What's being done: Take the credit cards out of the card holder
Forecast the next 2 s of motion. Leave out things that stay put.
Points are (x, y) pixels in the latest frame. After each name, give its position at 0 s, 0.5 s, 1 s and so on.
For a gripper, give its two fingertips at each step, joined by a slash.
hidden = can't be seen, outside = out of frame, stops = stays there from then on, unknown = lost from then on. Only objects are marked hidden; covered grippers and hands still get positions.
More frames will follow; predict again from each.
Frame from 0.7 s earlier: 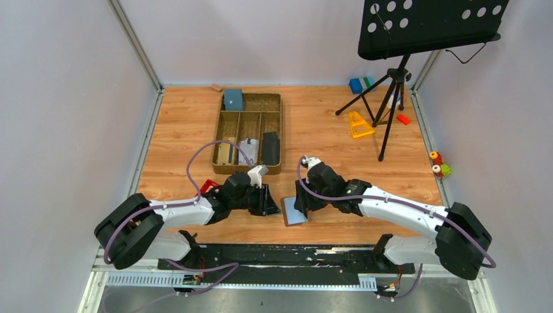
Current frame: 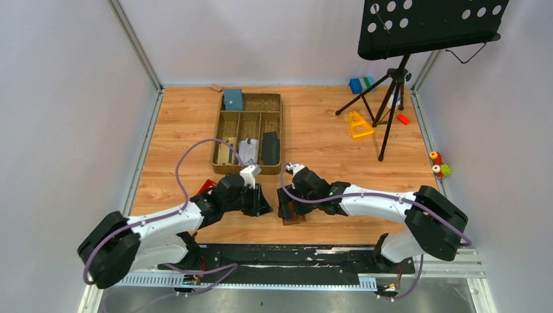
robot's left gripper: (269, 209)/(273, 210) (242, 189)/(263, 194) (210, 165)/(235, 168) (181, 166)/(206, 163) (181, 163)/(205, 160)
robot's right gripper: (280, 215)/(297, 208) (285, 196)/(304, 184) (341, 156)/(366, 156) (360, 155)/(386, 155) (360, 157)/(385, 158)

